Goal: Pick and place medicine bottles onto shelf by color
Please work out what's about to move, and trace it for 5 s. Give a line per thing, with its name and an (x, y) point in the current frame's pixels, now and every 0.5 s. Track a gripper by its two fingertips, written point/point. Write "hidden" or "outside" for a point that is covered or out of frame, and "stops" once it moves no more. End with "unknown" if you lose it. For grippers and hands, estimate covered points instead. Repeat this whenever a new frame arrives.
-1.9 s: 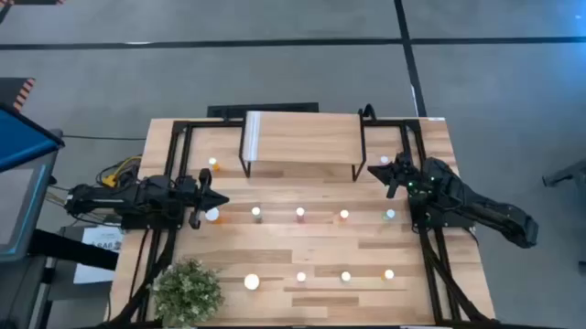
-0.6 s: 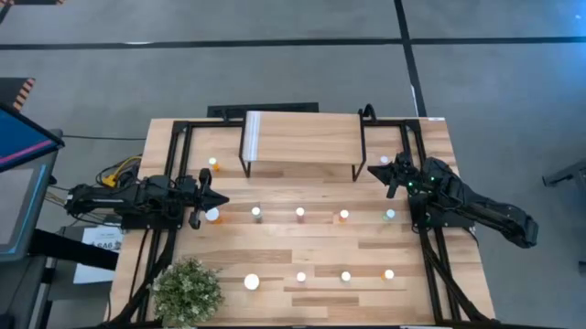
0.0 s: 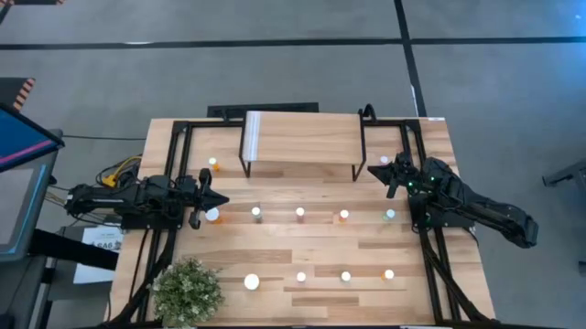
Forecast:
robot's right gripper: (367, 169)/(367, 168) (367, 169)/(367, 168) (367, 169)/(367, 168) (367, 169)/(367, 168) (367, 168)/(367, 167) (370, 160)/(370, 160) (378, 154)/(377, 153) (397, 150)/(396, 148) (407, 126)/(408, 125) (394, 136)/(395, 135) (385, 151)/(385, 151)

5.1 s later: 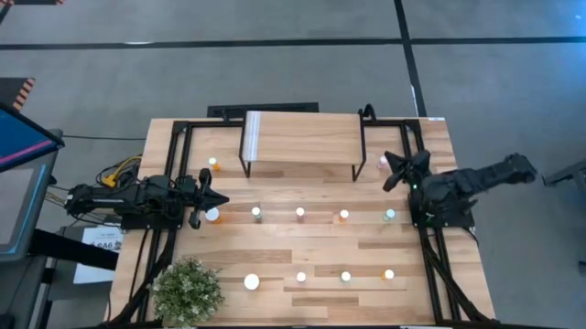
robot's right gripper: (384, 154)/(384, 154) (382, 162)/(383, 162) (384, 162)/(386, 162) (380, 164)/(389, 160) (383, 162)/(395, 161) (376, 161)/(388, 158) (378, 155)/(392, 153) (379, 158)/(393, 156) stops

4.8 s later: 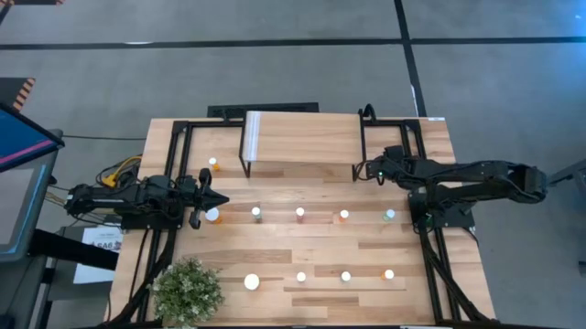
pink medicine bottle: hidden hidden hidden hidden hidden (382, 141) (370, 120) (355, 113) hidden hidden (344, 121)
robot's right gripper: (377, 160)/(390, 158) (378, 160)/(390, 158) (380, 161)/(388, 160) (378, 161)/(385, 160) (380, 156)/(385, 155) (380, 139)/(385, 137) (365, 118)/(371, 116) (347, 117)/(352, 114) (344, 120)/(349, 118) (340, 122)/(348, 119) (345, 122)/(357, 117)

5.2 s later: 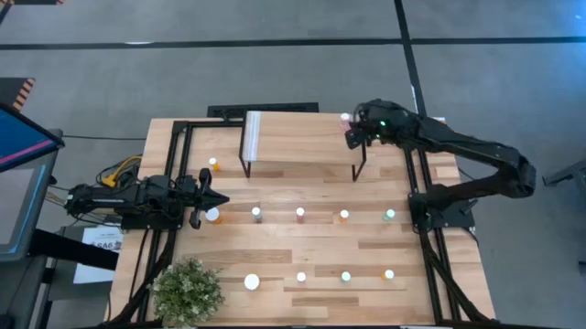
robot's left gripper: (229, 200)/(229, 200) (229, 200)/(229, 200) (230, 199)/(230, 199) (230, 199)/(230, 199) (229, 196)/(229, 196) (229, 186)/(229, 186) (217, 168)/(218, 169) (210, 162)/(217, 166) (201, 159)/(214, 163) (206, 157)/(221, 163) (209, 159)/(222, 165)
robot's right gripper: (347, 125)/(358, 119) (345, 182)/(353, 170) (340, 230)/(343, 216) (337, 228)/(339, 214) (337, 232)/(338, 218) (336, 231)/(338, 217) (336, 231)/(338, 217) (334, 226)/(336, 212) stops

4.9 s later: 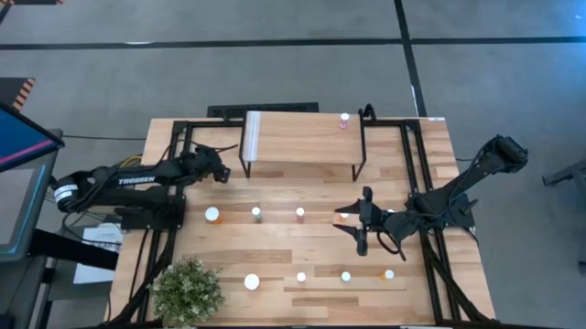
small orange medicine bottle: hidden hidden hidden hidden hidden (220, 125) (239, 122) (258, 118) stops
robot's left gripper: (208, 160)/(222, 165) (211, 160)/(219, 164) (213, 161)/(218, 163) (212, 156)/(216, 158) (206, 135)/(211, 138) (223, 119)/(228, 123) (257, 109)/(261, 114) (263, 113)/(266, 117) (261, 115)/(265, 119) stops

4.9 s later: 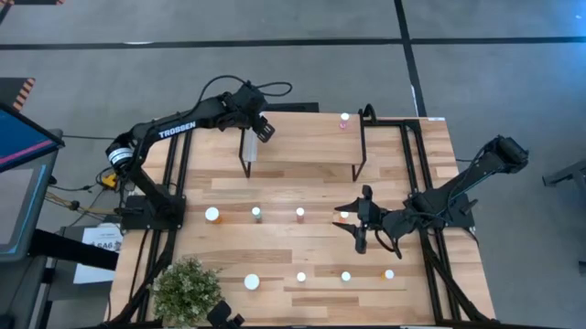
robot's left gripper: (260, 117)/(264, 122) (258, 113)/(266, 122) (242, 109)/(251, 122) (231, 154)/(236, 168) (243, 177)/(244, 193) (241, 167)/(242, 185) stops
robot's right gripper: (333, 223)/(335, 209) (333, 223)/(335, 209) (333, 222)/(336, 209) (334, 221)/(337, 208) (333, 224)/(336, 211) (359, 214)/(366, 204) (381, 215)/(392, 206) (384, 213)/(395, 207) (384, 217)/(397, 212) (384, 218)/(394, 214) (384, 217)/(389, 214)

